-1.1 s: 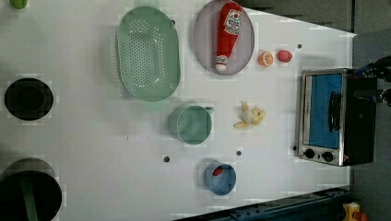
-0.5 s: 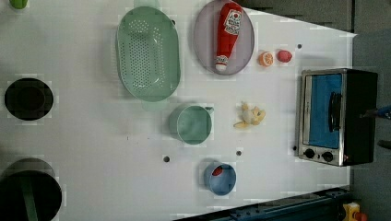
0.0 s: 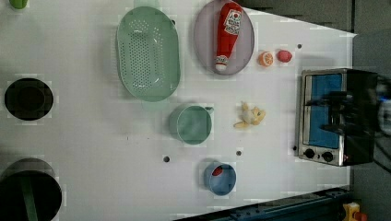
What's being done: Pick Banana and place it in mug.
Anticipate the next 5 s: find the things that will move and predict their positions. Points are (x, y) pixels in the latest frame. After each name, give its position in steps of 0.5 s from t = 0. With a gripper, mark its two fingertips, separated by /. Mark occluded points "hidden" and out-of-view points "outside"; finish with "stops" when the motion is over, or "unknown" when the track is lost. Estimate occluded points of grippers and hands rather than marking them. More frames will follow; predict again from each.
peeled toy banana: (250, 117) (250, 117) (251, 117) (256, 117) (264, 114) (308, 114) (321, 107) (265, 122) (234, 126) (206, 133) (202, 129)
robot gripper: (305, 103)/(320, 127) (261, 118)/(278, 132) (246, 115)/(260, 124) (246, 115)/(252, 120) (255, 113)/(260, 117) (298, 112)/(301, 116) (310, 108)/(313, 112) (251, 125)/(254, 128) (220, 129)/(223, 132) (194, 133)/(201, 138) (196, 128)/(217, 138)

